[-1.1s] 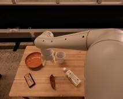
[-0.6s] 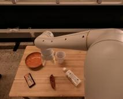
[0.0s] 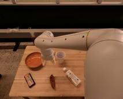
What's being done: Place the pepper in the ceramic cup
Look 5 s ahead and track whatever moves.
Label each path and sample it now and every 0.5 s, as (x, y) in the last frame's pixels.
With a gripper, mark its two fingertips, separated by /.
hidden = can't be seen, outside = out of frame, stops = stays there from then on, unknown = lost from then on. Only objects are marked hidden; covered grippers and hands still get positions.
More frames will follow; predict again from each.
dark red dried pepper: (52, 82) (52, 82) (52, 82) (52, 82) (52, 82) (52, 82) (52, 82) (52, 82) (53, 82) (54, 77) (55, 69)
robot's right gripper: (43, 65)/(55, 64) (43, 65)/(55, 64) (43, 65)/(55, 64) (42, 72)/(54, 70) (43, 76)/(55, 74) (44, 78)/(55, 76) (45, 79)/(56, 77) (47, 79)/(56, 77) (51, 79)/(53, 78) (51, 75)/(52, 74) (54, 65)/(55, 65)

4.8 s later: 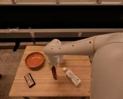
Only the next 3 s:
dark red dried pepper: (54, 73) (57, 63) (59, 56) (61, 51) (60, 50) (60, 52) (61, 57)
robot's right gripper: (53, 69)/(53, 69) (55, 59)/(56, 59) (58, 52)/(58, 52) (59, 48)/(60, 48) (56, 47)/(63, 47) (54, 47)/(65, 47) (54, 48)/(65, 48)

